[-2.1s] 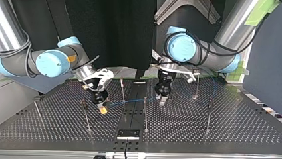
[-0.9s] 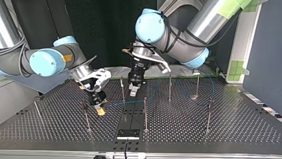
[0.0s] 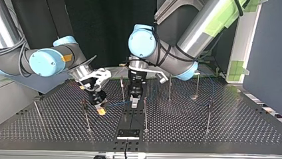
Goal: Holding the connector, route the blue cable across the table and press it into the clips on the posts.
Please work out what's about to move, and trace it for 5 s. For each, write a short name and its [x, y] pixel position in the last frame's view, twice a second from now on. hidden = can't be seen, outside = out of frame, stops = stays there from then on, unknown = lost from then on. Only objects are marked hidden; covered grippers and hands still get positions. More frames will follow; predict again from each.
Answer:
blue cable with connector: [179, 87] [179, 86] [178, 86] [177, 84] [176, 82] [175, 82] [175, 81] [175, 83] stops
robot's left gripper: [133, 103] [129, 104] [130, 102] [134, 94] [133, 86] [134, 75] [132, 74] [131, 78] [130, 78] [131, 82] [131, 91]
robot's right gripper: [105, 108] [105, 108] [105, 108] [107, 103] [108, 94] [104, 88] [109, 76] [109, 71] [104, 76] [99, 78] [94, 82]

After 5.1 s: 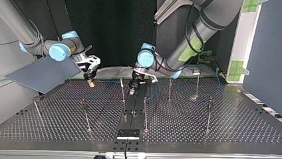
blue cable with connector: [174, 84] [173, 84] [172, 84] [171, 83] [170, 83] [169, 83] [169, 83] [169, 83] [169, 83] [168, 84] [166, 85]
robot's left gripper: [131, 93] [134, 96] [132, 90] [124, 80] [117, 69] [113, 74] [111, 79] [111, 82] stops
robot's right gripper: [94, 82] [94, 86] [94, 85] [95, 84] [94, 84] [91, 84] [90, 84] [90, 85] [90, 85] [89, 87] [86, 89]

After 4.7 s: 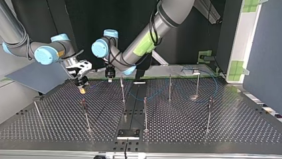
blue cable with connector: [167, 85] [166, 86] [164, 87] [161, 88] [159, 89] [157, 89] [156, 90] [154, 91] stops
robot's left gripper: [110, 81] [109, 86] [107, 90] [106, 96] [102, 102] [100, 108] [98, 109] [96, 114] [98, 115] [99, 106] [99, 94]
robot's right gripper: [86, 89] [85, 89] [79, 92] [71, 94] [67, 98] [62, 99] [59, 100] [53, 102] stops

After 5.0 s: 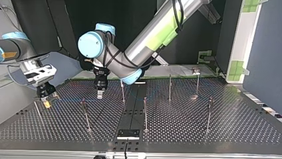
robot's left gripper: [99, 94] [100, 93] [123, 107] [137, 110] [138, 102] [138, 92] [139, 82] [144, 73] [148, 64] [154, 54] [159, 44]
robot's right gripper: [53, 102] [53, 102] [54, 102] [56, 101] [57, 101] [58, 101] stops

